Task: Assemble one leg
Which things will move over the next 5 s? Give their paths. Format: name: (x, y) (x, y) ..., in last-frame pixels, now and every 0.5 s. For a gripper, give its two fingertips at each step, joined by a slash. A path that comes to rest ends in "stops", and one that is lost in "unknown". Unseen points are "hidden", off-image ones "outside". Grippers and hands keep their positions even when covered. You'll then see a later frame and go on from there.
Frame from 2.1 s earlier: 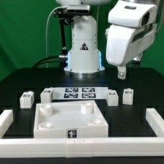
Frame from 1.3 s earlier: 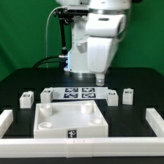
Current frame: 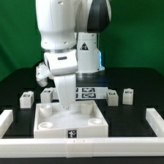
white square tabletop: (70, 120) (70, 120) (70, 120) (71, 120) (87, 122) (115, 124) (121, 125) stops
gripper: (67, 105)/(64, 92) (68, 109)/(66, 97) (67, 104)/(66, 102) (67, 104)/(66, 102) (88, 105)/(88, 103) (111, 108)/(111, 107) (114, 109)/(114, 107) (115, 114)/(112, 103) (115, 115)/(112, 102) (115, 101)/(117, 89) (114, 95)/(124, 85)

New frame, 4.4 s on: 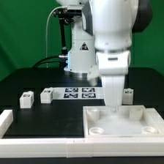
white table leg with markers: hidden (112, 98) (112, 98) (112, 98) (112, 98) (112, 98) (112, 98) (112, 98) (112, 98) (109, 98) (106, 98)
gripper: (115, 107)/(115, 95) (115, 95)/(123, 85) (108, 93)/(127, 86) (114, 88)/(136, 89) (117, 87)/(139, 89) (117, 83)/(138, 85) (118, 82)/(139, 82) (125, 85)/(146, 85) (123, 88)/(144, 88) (123, 87)/(144, 87) (121, 90)/(142, 90)

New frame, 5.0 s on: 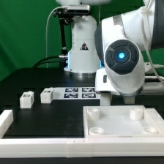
white table leg with markers: (129, 96) (129, 96) (131, 95) (131, 90) (136, 79) (139, 82) (137, 79) (150, 90) (154, 102) (150, 107) (150, 109)
gripper: (121, 90)/(142, 90) (124, 91)/(140, 91) (127, 91)/(137, 91) (127, 82)/(136, 82) (133, 76)/(143, 76) (135, 77)/(145, 76) (133, 75)/(145, 73) (143, 84)/(156, 82) (148, 98)/(161, 96) (138, 104)/(151, 102) (143, 104)/(156, 102)

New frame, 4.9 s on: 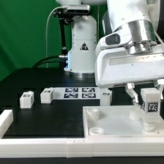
white table leg with markers: (150, 108) (151, 111) (150, 114) (150, 114) (150, 114) (150, 114) (150, 114) (150, 114) (149, 114) stops
gripper: (141, 104)/(154, 102) (142, 106)/(155, 104) (141, 109)/(154, 107) (134, 110)/(161, 107) (133, 111)/(161, 107) (134, 111)/(163, 106) (134, 109)/(163, 104) (137, 111)/(161, 106) (142, 110)/(155, 108) (143, 108)/(156, 110) (146, 107)/(155, 112)

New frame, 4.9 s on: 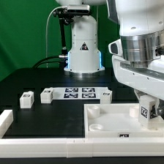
gripper: (146, 107)/(155, 112) (140, 105)/(162, 114) (133, 111)/outside (133, 114)/(160, 106) (140, 112)/(153, 109) (139, 110)/(153, 110) (142, 109)/(152, 113) (143, 107)/(154, 114) (139, 107)/outside (136, 110)/outside (135, 114)/(163, 108)

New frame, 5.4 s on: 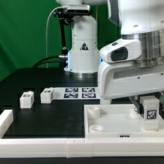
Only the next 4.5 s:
gripper: (142, 112)/(156, 110) (141, 111)/(155, 112) (145, 110)/(154, 114) (143, 108)/(159, 115) (137, 111)/outside (135, 115)/outside (138, 116)/(156, 112) (140, 114)/(154, 114) (142, 113)/(153, 116) (141, 112)/(155, 118)

